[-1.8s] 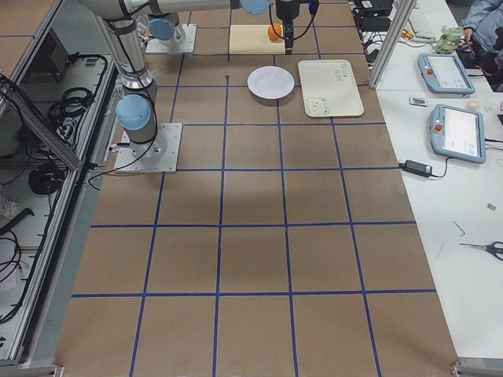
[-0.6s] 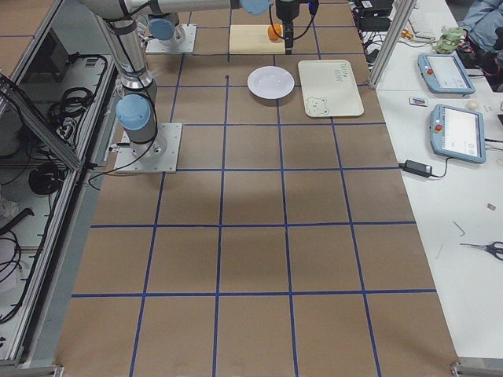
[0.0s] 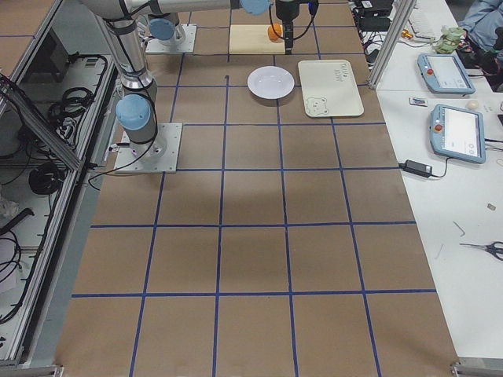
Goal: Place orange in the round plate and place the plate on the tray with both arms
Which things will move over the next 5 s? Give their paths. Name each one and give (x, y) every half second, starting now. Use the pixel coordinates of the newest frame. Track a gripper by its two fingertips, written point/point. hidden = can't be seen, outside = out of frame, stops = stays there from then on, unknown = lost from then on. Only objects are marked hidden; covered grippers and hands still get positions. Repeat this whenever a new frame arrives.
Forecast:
orange: (275, 32) (275, 32) (275, 32) (275, 32) (275, 32) (275, 32) (275, 32) (279, 32) (283, 32) (280, 48) (276, 63)
robot's left gripper: outside outside outside outside (279, 1)/(284, 11) (277, 17)/(282, 26) (276, 25)/(281, 34) (276, 29)/(280, 36) (282, 25)/(287, 32) (282, 44)/(289, 51) (271, 62)/(278, 69)

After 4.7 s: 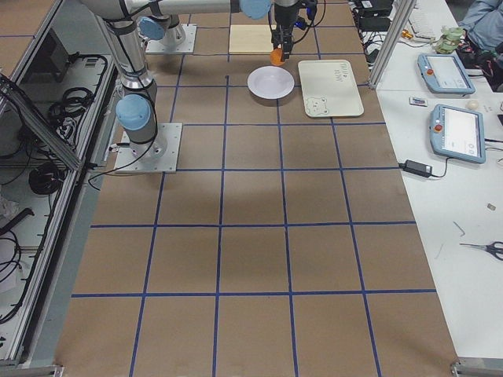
orange: (277, 57) (275, 66) (273, 76) hidden hidden hidden hidden hidden hidden hidden hidden
robot's left gripper: (277, 53)/(285, 60) (268, 67)/(275, 74) (270, 63)/(278, 71) (287, 35)/(294, 45) (299, 4)/(306, 13) outside outside/(279, 0) outside stops
robot's right gripper: (286, 43)/(287, 59) (286, 44)/(286, 59) (285, 44)/(286, 59) (286, 44)/(286, 59) (290, 50)/(291, 66) (291, 66)/(291, 84) (281, 83)/(281, 101) (274, 89)/(274, 106) (271, 87)/(271, 104) (270, 90)/(270, 101) (272, 92)/(271, 95)

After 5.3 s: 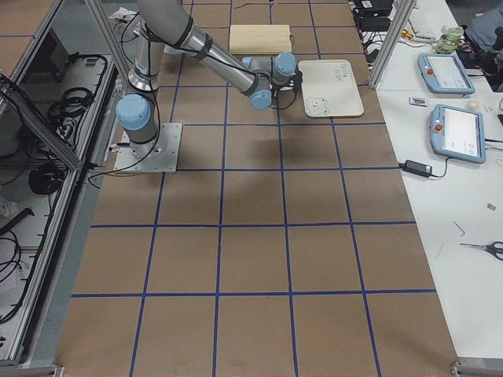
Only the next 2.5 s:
white round plate: (277, 79) (302, 75) (320, 76) (327, 83) stops
robot's right gripper: (275, 88)/(275, 90) (292, 79)/(291, 80) (324, 85)/(324, 87) (326, 94)/(325, 97) (333, 86)/(330, 100) (316, 67)/(315, 84)

